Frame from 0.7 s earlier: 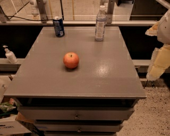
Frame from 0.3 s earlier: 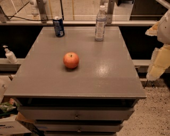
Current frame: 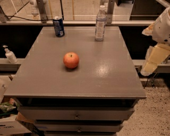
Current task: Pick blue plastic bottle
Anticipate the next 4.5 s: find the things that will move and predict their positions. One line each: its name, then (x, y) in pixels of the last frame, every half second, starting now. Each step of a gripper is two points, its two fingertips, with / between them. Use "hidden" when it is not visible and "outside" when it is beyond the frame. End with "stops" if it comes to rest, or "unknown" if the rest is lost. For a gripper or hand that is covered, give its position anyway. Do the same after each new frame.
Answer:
robot gripper: (144, 73)/(143, 32) (130, 64)/(136, 32) (120, 53)/(131, 28) (113, 46)/(127, 25) (106, 41)/(121, 24) (100, 37)/(114, 23) (95, 35)/(108, 22) (93, 31)/(102, 22) (94, 29)/(99, 23) (95, 28)/(99, 23)

